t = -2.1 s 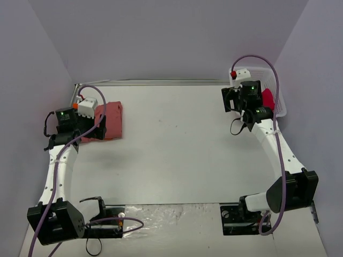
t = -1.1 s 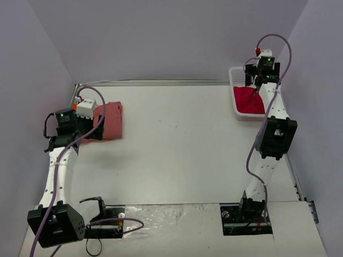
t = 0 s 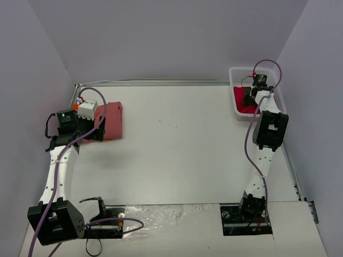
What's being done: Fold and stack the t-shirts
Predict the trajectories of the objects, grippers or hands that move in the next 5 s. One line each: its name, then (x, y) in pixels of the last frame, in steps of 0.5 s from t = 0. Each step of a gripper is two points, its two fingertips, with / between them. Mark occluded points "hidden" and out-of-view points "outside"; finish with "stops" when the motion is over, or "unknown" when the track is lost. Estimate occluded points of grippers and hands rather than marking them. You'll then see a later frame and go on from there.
red t-shirt: (254, 100) (254, 100) (254, 100) (254, 100) (254, 100) (247, 99) (242, 90) (246, 86) (244, 78) (201, 77) (189, 119)
right gripper: (245, 106)/(265, 104) (248, 104)/(257, 104) (250, 102)/(257, 102) (252, 100)/(257, 100) (252, 98)/(255, 98) (242, 96)/(245, 96) (237, 89)/(240, 89) (241, 83)/(244, 83) (243, 76)/(246, 76) (208, 73)/(211, 72) (194, 115)/(198, 114)

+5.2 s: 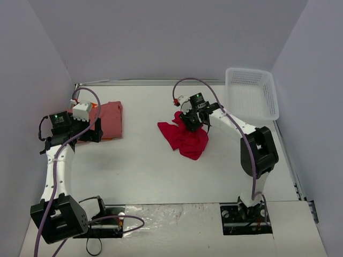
left gripper: (86, 141)/(99, 142) (86, 141)/(99, 142) (86, 141)/(100, 142) (89, 141)/(102, 143) (93, 141)/(106, 143) (99, 139)/(111, 142) (102, 139)/(114, 142) (102, 139)/(114, 142) (104, 140)/(116, 143) (128, 130)/(139, 133) (147, 128)/(157, 128)
right gripper: (191, 131)/(195, 130) (199, 125)/(205, 123) (207, 119)/(216, 117) (213, 116)/(223, 113) (217, 115)/(228, 112) (207, 119)/(217, 115) (203, 124)/(211, 120) (204, 128)/(211, 124) (205, 127)/(209, 125) (207, 122)/(209, 121) (208, 121)/(210, 120)

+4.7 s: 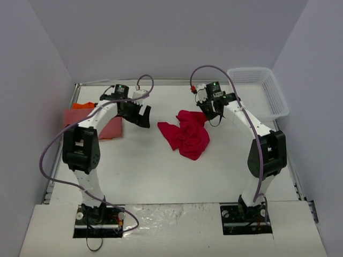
red t-shirt: (186, 134) (187, 134) (187, 134) (187, 134) (187, 133) (182, 128) (172, 112) (176, 118) (173, 125) (169, 130) (169, 132)
left gripper: (138, 125)/(148, 128) (151, 130)/(161, 128) (158, 131)/(167, 127) (160, 129)/(168, 125) (161, 127)/(163, 125) (147, 121)/(149, 120) (114, 100)/(116, 99) (104, 103)/(106, 101) (106, 113)/(109, 111) (108, 122)/(111, 121) (111, 124)/(114, 123)
right gripper: (207, 119)/(210, 119) (208, 121)/(210, 121) (208, 122)/(211, 122) (208, 123)/(210, 122) (208, 122)/(210, 122) (215, 113)/(217, 112) (227, 98)/(229, 98) (241, 98)/(243, 97) (238, 113)/(244, 111) (235, 127)/(244, 124) (222, 130)/(232, 125)

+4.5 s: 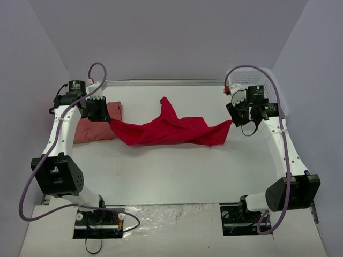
red t-shirt: (169, 130) (169, 131) (169, 133) (169, 134) (169, 134) (169, 134) (173, 134) (180, 133) (184, 135) (185, 142) (185, 143)
left gripper: (108, 122)/(111, 120) (111, 124)/(114, 123) (114, 126)/(116, 125) (116, 128)/(118, 127) (116, 128)/(118, 128) (116, 129)/(119, 128) (118, 133)/(121, 133) (122, 143)/(125, 142) (139, 164)/(141, 163) (154, 177)/(168, 162) (146, 137)/(156, 134)
right gripper: (236, 126)/(245, 124) (223, 129)/(233, 125) (211, 132)/(220, 127) (196, 134)/(205, 128) (178, 135)/(184, 130) (175, 138)/(179, 136) (184, 134)/(186, 133) (201, 129)/(203, 128) (200, 126)/(202, 126) (202, 128)/(204, 127) (205, 132)/(207, 131)

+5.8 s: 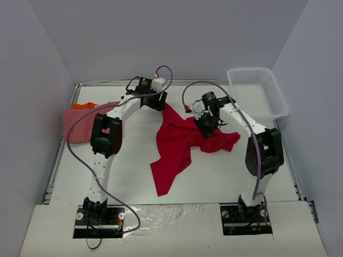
red t-shirt: (185, 143) (185, 143) (185, 142) (184, 139) (182, 137) (182, 142) (179, 146) stops
left gripper: (159, 111)/(163, 109) (161, 108)/(164, 107) (156, 109)/(158, 108) (137, 110)/(140, 108) (122, 125)/(124, 124) (135, 158)/(141, 151) (143, 159)/(154, 147) (143, 130)/(149, 132) (149, 128)/(153, 130) (151, 129)/(153, 130) (151, 130)/(153, 131)
right gripper: (205, 138)/(207, 137) (205, 139)/(207, 138) (208, 139)/(210, 137) (217, 134)/(219, 133) (225, 131)/(227, 130) (223, 135)/(225, 134) (222, 137)/(225, 136) (221, 139)/(223, 138) stops

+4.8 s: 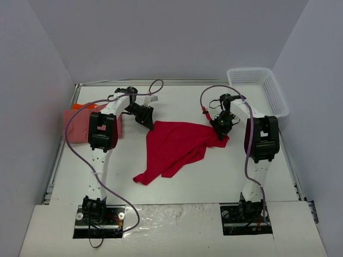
red t-shirt: (178, 146) (177, 146) (169, 134) (173, 140) stops
left gripper: (152, 129)/(153, 130) (150, 132)/(152, 132) (139, 112)/(142, 111) (153, 150)/(163, 143) (153, 135)/(161, 128) (156, 139)/(163, 131) (157, 145)/(163, 138) (157, 145)/(161, 140) (156, 144)/(159, 142) (156, 143)/(158, 141) (148, 130)/(151, 129)
right gripper: (220, 140)/(222, 139) (219, 139)/(221, 138) (215, 134)/(217, 133) (215, 136)/(217, 135) (215, 136)/(217, 135) (215, 136)/(217, 135) (215, 137)/(218, 136) stops

